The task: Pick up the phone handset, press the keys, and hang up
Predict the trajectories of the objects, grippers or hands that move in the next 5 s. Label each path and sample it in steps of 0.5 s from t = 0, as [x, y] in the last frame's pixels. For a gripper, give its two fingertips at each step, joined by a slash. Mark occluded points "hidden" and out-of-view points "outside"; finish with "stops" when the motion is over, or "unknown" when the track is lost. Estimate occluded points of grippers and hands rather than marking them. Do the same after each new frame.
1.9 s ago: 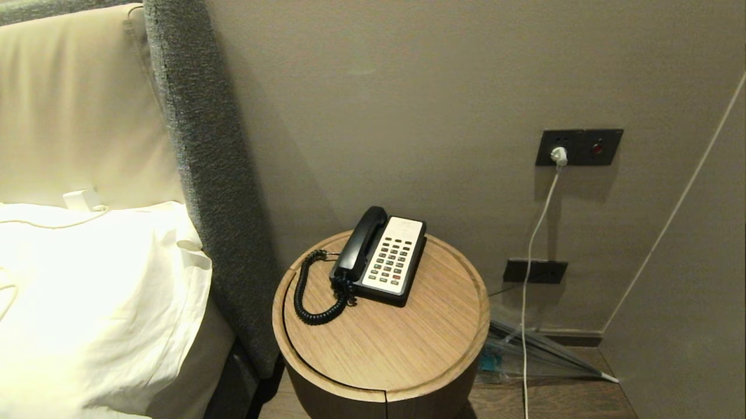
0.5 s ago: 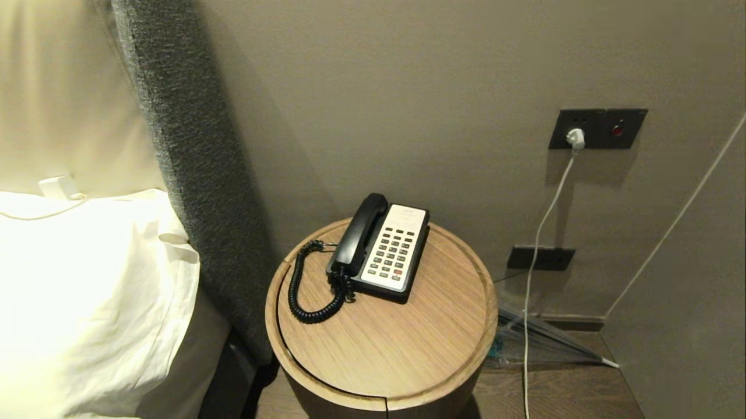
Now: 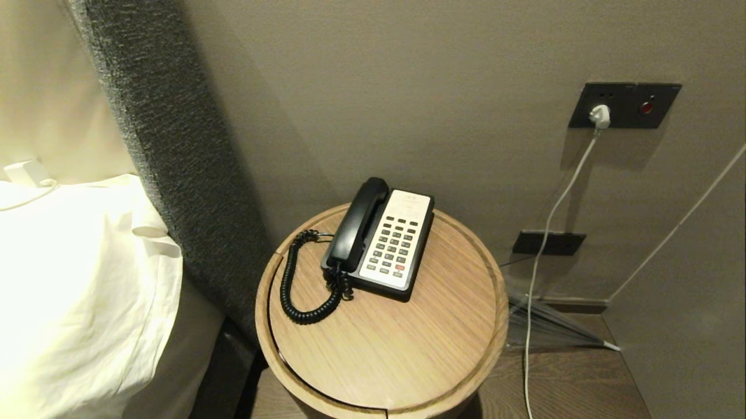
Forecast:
black phone handset: [356, 226] [353, 216] [352, 209] [350, 202] stops
phone base with white keypad: [380, 243] [380, 236] [380, 230] stops
robot's left gripper: outside outside outside outside outside outside [121, 79]/[123, 78] [299, 167]/[326, 174] [314, 186]/[371, 211] [318, 186]/[383, 218] [316, 185]/[384, 217]

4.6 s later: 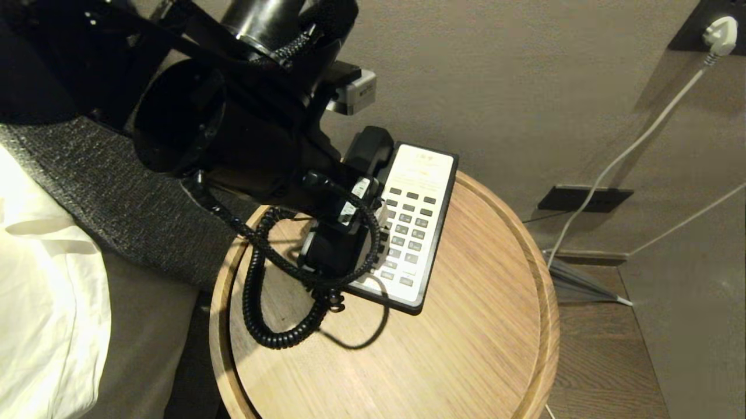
black phone handset: [350, 201] [350, 201] [350, 201] [348, 201] [339, 195] [301, 172] [192, 96] [26, 57] hidden hidden hidden
robot's left gripper: [318, 184]/[384, 215] [315, 185]/[383, 217] [309, 183]/[378, 214] [327, 192]/[360, 206] [326, 189]/[353, 200] [298, 158]/[329, 168] [203, 91]/[240, 91] outside outside outside outside

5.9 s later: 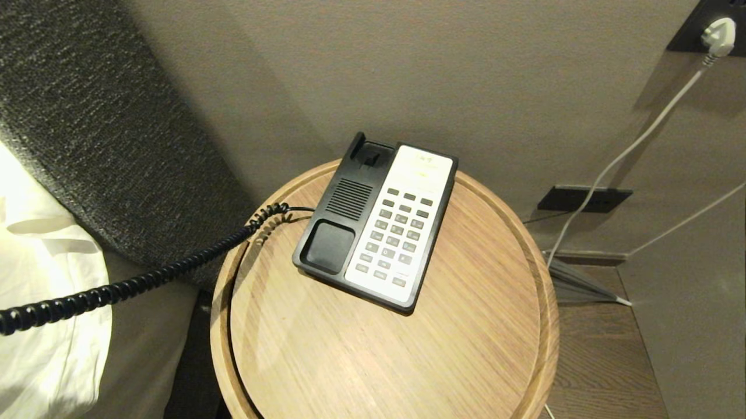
robot's right gripper: outside [739, 184]/[739, 184] [525, 163]/[526, 163] [454, 195]/[455, 195] [436, 212]/[438, 212] [424, 212]/[425, 212] [421, 217]/[422, 217] [419, 220]/[421, 220] [418, 214]/[419, 214] [414, 220]/[415, 220] [410, 218]/[411, 218]

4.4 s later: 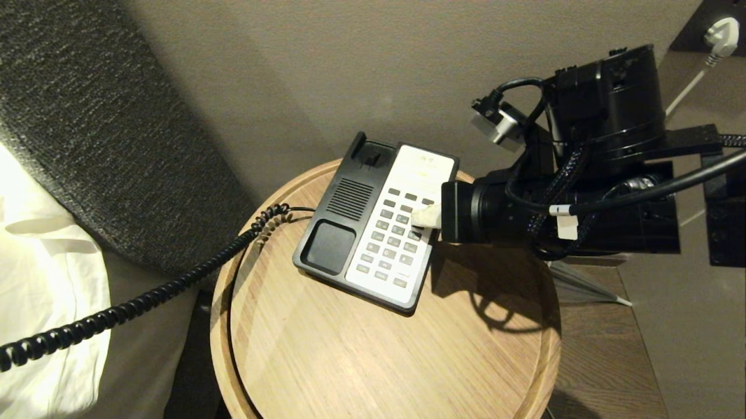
robot's right gripper: [414, 219]/[415, 219] [411, 220]/[413, 220] [411, 225]/[413, 225] [416, 210]/[418, 210] [418, 217]/[420, 217] [415, 225]/[416, 225] [413, 229]/[414, 229] [412, 227]/[413, 227] [417, 222]/[419, 222] [412, 230]/[413, 230] [411, 242]/[413, 241]

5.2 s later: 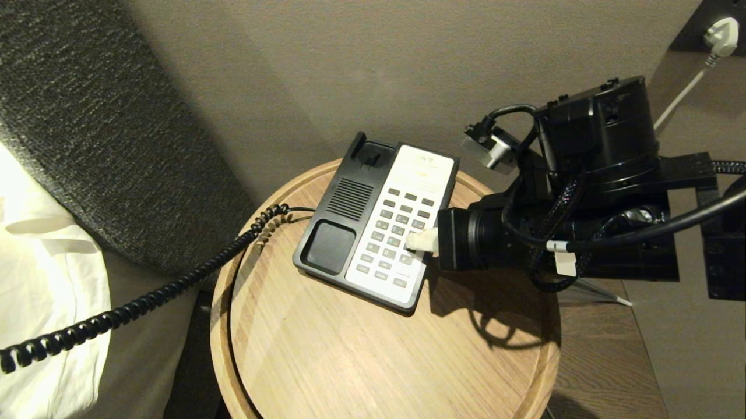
robot's right gripper: [410, 242]/[411, 242] [410, 249]/[412, 249] [406, 255]/[408, 255] [407, 266]/[408, 266] [405, 277]/[406, 277] [402, 282]/[403, 281] [399, 286]/[400, 286] [407, 277]/[409, 276] [415, 270]/[417, 270] [396, 281]/[397, 281] [393, 285]/[394, 285]

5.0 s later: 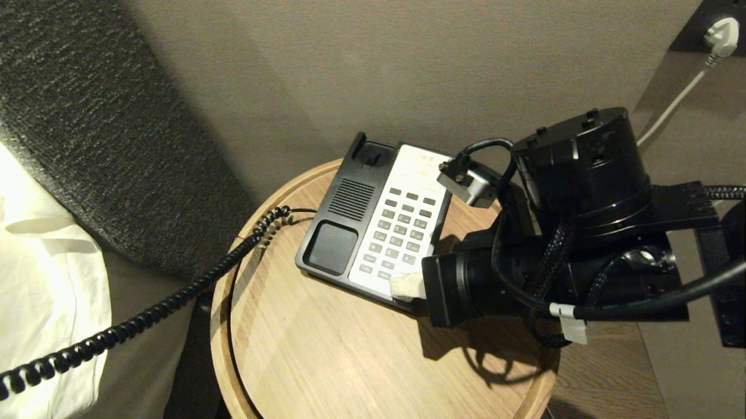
black phone handset: hidden hidden hidden hidden hidden [83, 151] [238, 175] [330, 192] [347, 199] [352, 206] [352, 207]
robot's left gripper: outside outside outside outside outside [102, 148]/[118, 148] [282, 156]/[317, 160] [318, 188]/[349, 194] [330, 189]/[361, 195] [334, 206]/[364, 214] [337, 212]/[367, 221]
robot's right gripper: [393, 285]/[394, 285] [396, 281]/[397, 280] [397, 274]/[398, 274] [400, 271]/[401, 271] [414, 247]/[415, 246] [514, 212]/[515, 212] [625, 205]/[626, 205] [687, 210]/[688, 210] [709, 222]/[710, 223] [715, 226]/[716, 226] [724, 228]/[725, 229]

